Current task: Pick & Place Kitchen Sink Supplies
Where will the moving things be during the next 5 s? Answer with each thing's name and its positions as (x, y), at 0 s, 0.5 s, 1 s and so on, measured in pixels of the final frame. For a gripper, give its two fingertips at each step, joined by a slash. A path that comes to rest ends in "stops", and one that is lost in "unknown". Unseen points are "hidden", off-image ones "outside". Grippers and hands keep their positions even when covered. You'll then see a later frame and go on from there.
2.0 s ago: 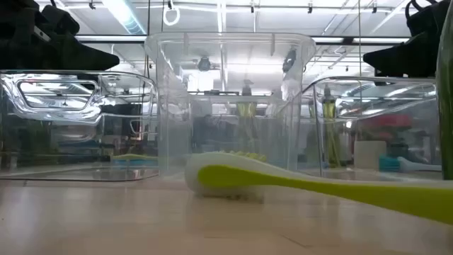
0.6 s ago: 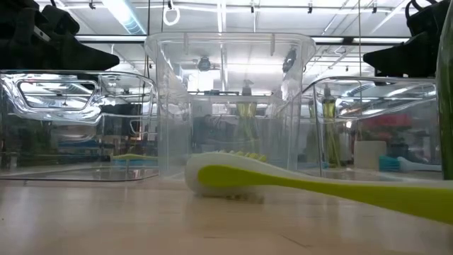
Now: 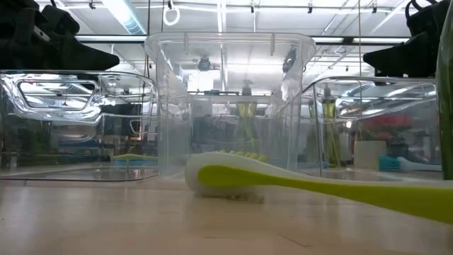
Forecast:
robot's left gripper: (118, 61)/(116, 60) (118, 61)/(116, 60) (118, 61)/(116, 60) (118, 61)/(116, 60) (118, 61)/(116, 60) (118, 61)/(116, 60) (118, 59)/(117, 57) (112, 14)/(112, 13) outside outside outside
robot's right gripper: (366, 59)/(365, 60) (366, 59)/(365, 60) (366, 59)/(365, 60) (366, 59)/(365, 60) (366, 59)/(365, 60) (366, 59)/(365, 60) (366, 44)/(365, 45) (360, 22)/(359, 23) outside outside outside

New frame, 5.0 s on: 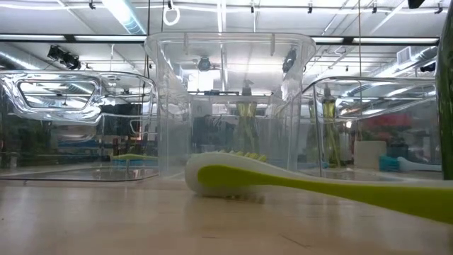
robot's right gripper: outside outside outside outside outside outside (387, 4)/(387, 5) (379, 29)/(379, 29) (376, 37)/(376, 37) (353, 61)/(354, 61) (331, 65)/(338, 65)

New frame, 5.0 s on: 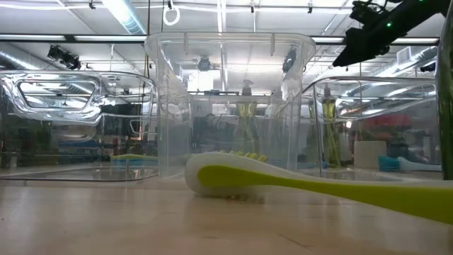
yellow soap pump bottle: (331, 130) (331, 130) (331, 130) (331, 130) (331, 130) (331, 130) (331, 130) (331, 128) (331, 124) (328, 111) (314, 81)
robot's right gripper: (331, 65)/(338, 65) (321, 71)/(333, 72) (316, 82)/(329, 82) (310, 89)/(324, 90) (307, 93)/(320, 95) (308, 93)/(319, 95) (311, 94)/(316, 95) (310, 93)/(314, 93) (311, 85)/(315, 86) (311, 73)/(315, 74) (304, 41)/(308, 43)

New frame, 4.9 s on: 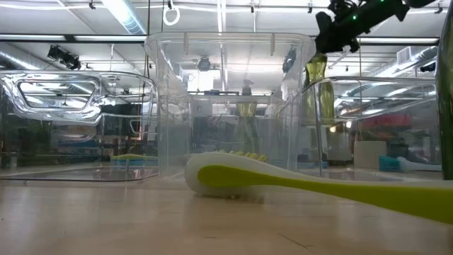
yellow soap pump bottle: (317, 86) (300, 64) (283, 43) (263, 29) (239, 20) (228, 35) (224, 53) (218, 73) (210, 92) (210, 103) (212, 110)
robot's right gripper: (306, 48)/(310, 51) (298, 18)/(301, 22) outside outside outside outside outside (209, 9)/(210, 15) (198, 33)/(201, 39) (198, 42)/(200, 47) (197, 40)/(204, 52)

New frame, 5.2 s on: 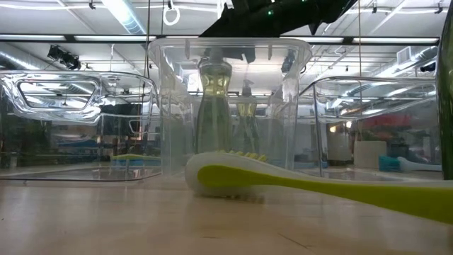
robot's right gripper: (197, 40)/(205, 52) (218, 16)/(222, 29) outside/(245, 8) (252, 29)/(258, 37) (258, 47)/(264, 53) (257, 64)/(265, 70) (253, 70)/(263, 76) (246, 81)/(258, 86) (243, 82)/(255, 87) (235, 88)/(248, 94) (236, 90)/(246, 95)

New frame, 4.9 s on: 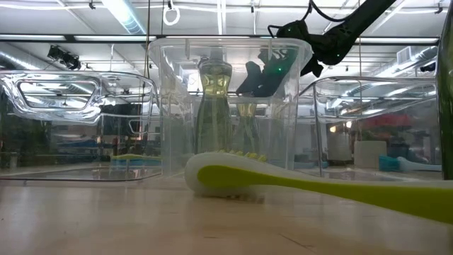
yellow soap pump bottle: (247, 127) (247, 127) (248, 120) (250, 112) (259, 78) (263, 49) (263, 37) (259, 40) (254, 57) (251, 74) (248, 86)
robot's right gripper: (236, 90)/(247, 95) (239, 91)/(244, 93) (240, 91)/(244, 92) (246, 71)/(250, 73) (257, 37)/(260, 40) outside/(267, 3) outside outside outside/(246, 3) (247, 4)/(246, 13) (247, 3)/(246, 14)

